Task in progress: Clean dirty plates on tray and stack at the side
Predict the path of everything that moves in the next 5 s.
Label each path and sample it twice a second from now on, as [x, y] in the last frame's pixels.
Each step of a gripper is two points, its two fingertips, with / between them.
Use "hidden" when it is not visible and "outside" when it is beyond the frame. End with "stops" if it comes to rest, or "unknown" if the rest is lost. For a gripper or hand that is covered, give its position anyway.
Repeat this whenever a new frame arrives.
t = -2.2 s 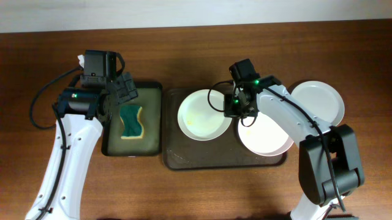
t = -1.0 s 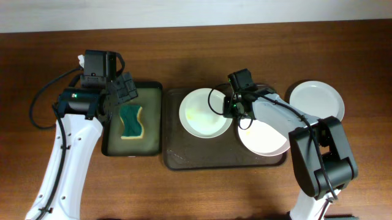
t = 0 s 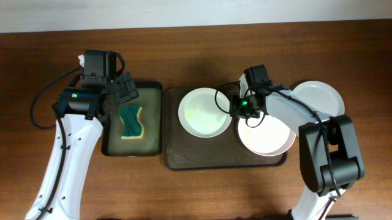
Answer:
green and yellow sponge: [132, 122] [132, 122] [132, 122] [132, 122] [132, 122] [132, 122] [132, 123] [121, 83] [128, 89] [136, 99] [137, 96]
robot's left gripper: [94, 97]/[126, 85] [114, 97]/[146, 88] [127, 112]/[156, 107] [129, 106]/[157, 101] [117, 117]/[142, 112] [124, 128]/[139, 124] [132, 127]/[132, 127] [119, 87]/[119, 87] [124, 93]/[124, 93] [134, 101]/[134, 101] [136, 97]/[136, 97]

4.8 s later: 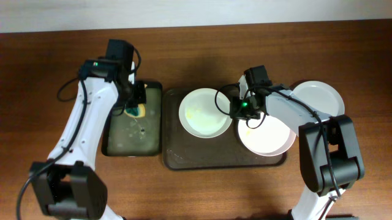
green and yellow sponge: [135, 100] [140, 90] [164, 88] [186, 101] [192, 112] [191, 115] [195, 107] [200, 89] [198, 87] [163, 90] [140, 105]
pale green plate: [205, 112] [206, 115] [206, 115] [206, 115] [206, 115] [205, 115] [207, 110] [209, 103] [207, 110] stops
dark brown tray: [225, 127] [225, 127] [225, 127] [225, 127] [225, 127] [225, 127] [224, 125] [222, 120] stops
robot's left gripper: [134, 103]/[134, 103] [136, 93]/[136, 93] [160, 90]/[160, 90] [188, 105]/[188, 105] [193, 112]/[193, 112] [189, 117]/[189, 117] [194, 107]/[194, 107] [198, 89]/[198, 89] [198, 83]/[198, 83] [171, 93]/[171, 93] [138, 105]/[138, 105]

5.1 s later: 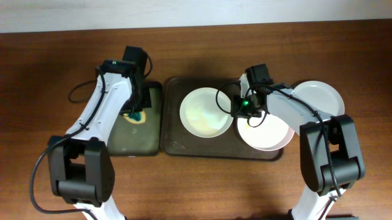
green and yellow sponge: [136, 109] [132, 121] stops
pale green plate: [206, 112] [206, 112] [206, 112] [204, 114] [200, 101] [180, 98] [156, 99] [139, 100] [141, 88] [143, 85] [159, 84]
robot's left gripper: [135, 109]/[135, 109] [118, 124]/[140, 119] [96, 96]/[130, 86] [88, 95]/[123, 83] stops
robot's right gripper: [232, 112]/[232, 112] [232, 112]/[232, 112] [230, 112]/[232, 112] [229, 113]/[229, 113] [226, 95]/[226, 95] [201, 96]/[201, 95] [175, 95]/[175, 95] [164, 91]/[164, 91] [162, 81]/[162, 81] [164, 79]/[164, 79] [163, 87]/[163, 87]

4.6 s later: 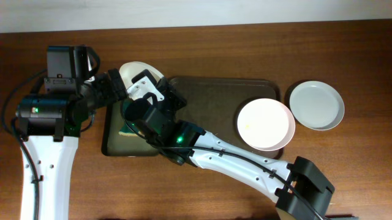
pale green plate: [143, 85] [163, 83] [219, 83] [310, 85] [313, 94] [316, 103] stops
robot's right gripper: [164, 80]/[164, 79] [166, 87]/[166, 87] [260, 72]/[260, 72] [343, 106]/[343, 106] [354, 114]/[354, 114] [330, 101]/[344, 111] [270, 61]/[276, 61] [206, 54]/[206, 54] [189, 66]/[189, 66] [187, 71]/[187, 71] [188, 72]/[188, 72]

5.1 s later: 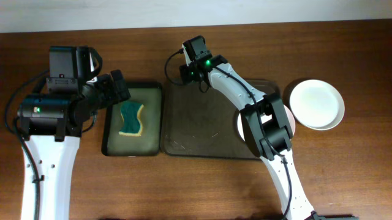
pinkish white plate: [266, 125] [265, 126] [265, 126] [265, 126] [265, 126] [265, 126] [265, 126] [263, 122] [244, 120] [224, 117] [224, 117]
robot's right gripper: [187, 74]/[187, 74] [180, 79]/[182, 78] [229, 57]/[236, 57] [269, 101]/[280, 101] [291, 132]/[301, 136] [288, 135]/[306, 143] [293, 132]/[301, 136] [288, 133]/[288, 134] [250, 127]/[250, 127] [242, 119]/[256, 126] [250, 114]/[265, 119]

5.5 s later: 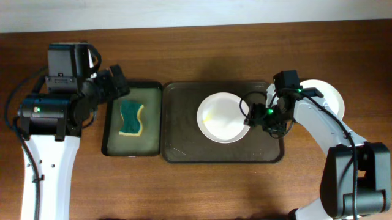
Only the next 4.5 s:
green and yellow sponge: [132, 119] [132, 119] [132, 119] [132, 119] [132, 119] [132, 119] [132, 119] [124, 103] [118, 93] [116, 93]
robot's left gripper: [86, 89]/[122, 77] [97, 111]/[125, 102] [101, 128]/[129, 119] [109, 122]/[133, 115] [118, 117]/[139, 112] [123, 122]/[139, 119] [124, 121]/[139, 118] [127, 113]/[127, 113] [112, 91]/[112, 91] [113, 93]/[113, 93]
robot's right gripper: [245, 123]/[262, 129] [244, 125]/[262, 129] [242, 117]/[262, 122] stops

